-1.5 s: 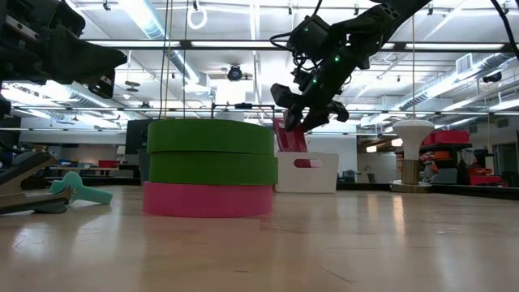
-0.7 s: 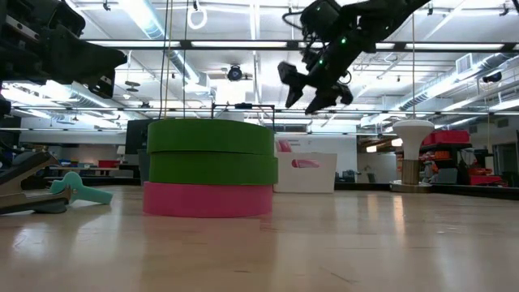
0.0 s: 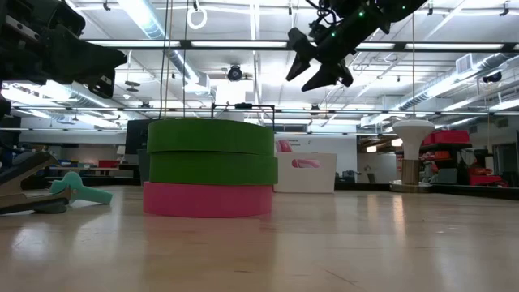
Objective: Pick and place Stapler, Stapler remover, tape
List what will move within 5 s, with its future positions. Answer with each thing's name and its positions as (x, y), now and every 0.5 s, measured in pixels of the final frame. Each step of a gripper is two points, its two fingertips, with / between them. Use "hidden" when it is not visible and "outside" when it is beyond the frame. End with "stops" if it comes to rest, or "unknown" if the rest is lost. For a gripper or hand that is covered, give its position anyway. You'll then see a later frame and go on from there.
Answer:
robot's right gripper: (286, 81)/(302, 90) (279, 75)/(293, 86) (278, 56)/(291, 68) (272, 34)/(282, 52) (267, 26)/(276, 46) (222, 6)/(238, 34) (234, 65)/(252, 85) (241, 93)/(263, 112) (239, 131)/(261, 142) (244, 146)/(263, 153) (249, 149)/(261, 153)

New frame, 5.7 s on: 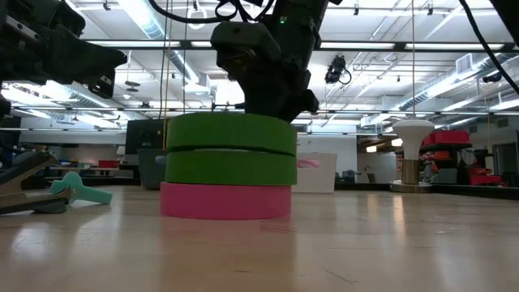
green tape roll: (232, 133) (212, 60) (219, 62) (228, 74) (239, 91) (241, 117) (241, 132) hidden hidden hidden hidden
robot's right gripper: (253, 147)/(260, 150) (235, 90)/(243, 97) (235, 76)/(242, 83) (242, 91)/(247, 95) (252, 98)/(256, 100) (250, 114)/(255, 115) (251, 133)/(255, 134) (248, 133)/(258, 135) (250, 132)/(261, 133) (243, 92)/(253, 98) (236, 72)/(244, 81)

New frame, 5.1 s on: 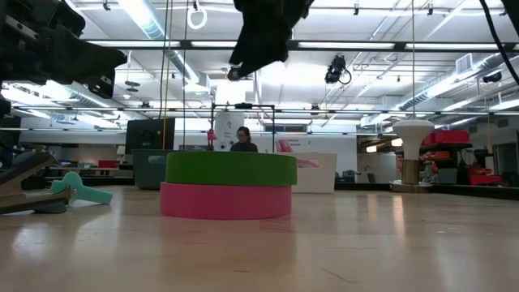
robot's right gripper: (234, 66)/(242, 77) (229, 39)/(233, 55) (241, 10)/(244, 33) outside/(275, 18) outside/(283, 15) (275, 40)/(274, 60) (263, 86)/(264, 97) (254, 112)/(263, 124) (241, 125)/(253, 139) (260, 167)/(269, 172) (259, 171)/(268, 176)

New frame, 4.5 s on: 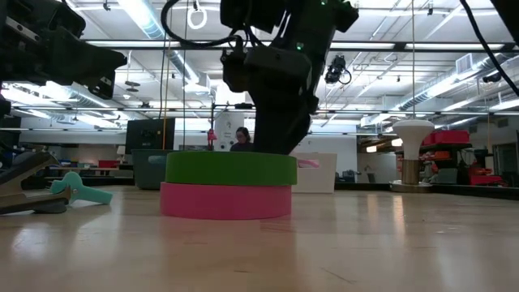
green tape roll: (231, 169) (237, 169) (243, 169) (246, 162) (241, 130) (235, 97) (238, 86) (246, 90) (248, 92) (242, 113) (242, 135)
pink tape roll: (225, 200) (232, 201) (238, 201) (242, 201) stops
robot's right gripper: (260, 167)/(269, 172) (259, 171)/(268, 176) (260, 172)/(266, 175) (260, 172)/(264, 174) (251, 129)/(256, 135) (239, 88)/(244, 94) (254, 104)/(258, 106) (257, 93)/(261, 94) (257, 88)/(261, 89) (247, 116)/(251, 117) (252, 138)/(256, 138)

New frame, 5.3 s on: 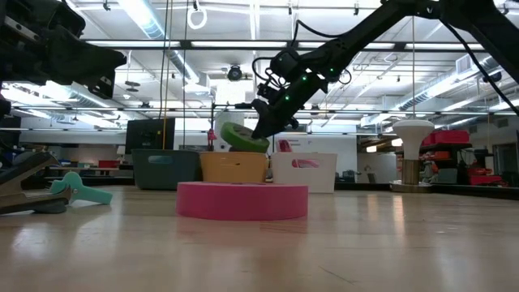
robot's right gripper: (252, 138)/(256, 138) (246, 136)/(257, 140) (241, 98)/(251, 105) (240, 55)/(248, 69) (246, 38)/(247, 56) outside/(239, 20) (237, 17)/(235, 42) (244, 101)/(242, 109) (250, 153)/(244, 154) (262, 190)/(252, 184) (262, 199)/(255, 193)

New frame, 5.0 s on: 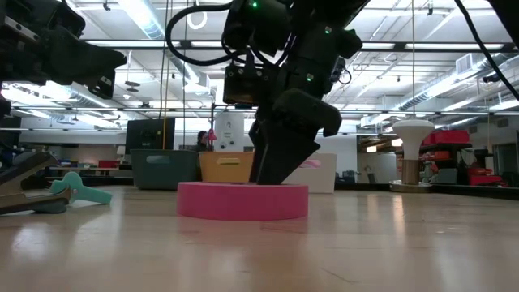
pink tape roll: (242, 201) (251, 200) (265, 200) (264, 185) (247, 131) (230, 78) (229, 69) (238, 79) (240, 91) (239, 126) (238, 135)
robot's right gripper: (262, 199)/(255, 193) (261, 199)/(257, 195) (260, 198)/(258, 196) (259, 187)/(258, 186) (240, 107)/(241, 110) (233, 86)/(237, 91) (237, 73)/(241, 76) (246, 79)/(250, 79) (248, 88)/(252, 87) (247, 117)/(250, 114) (244, 126)/(247, 123)

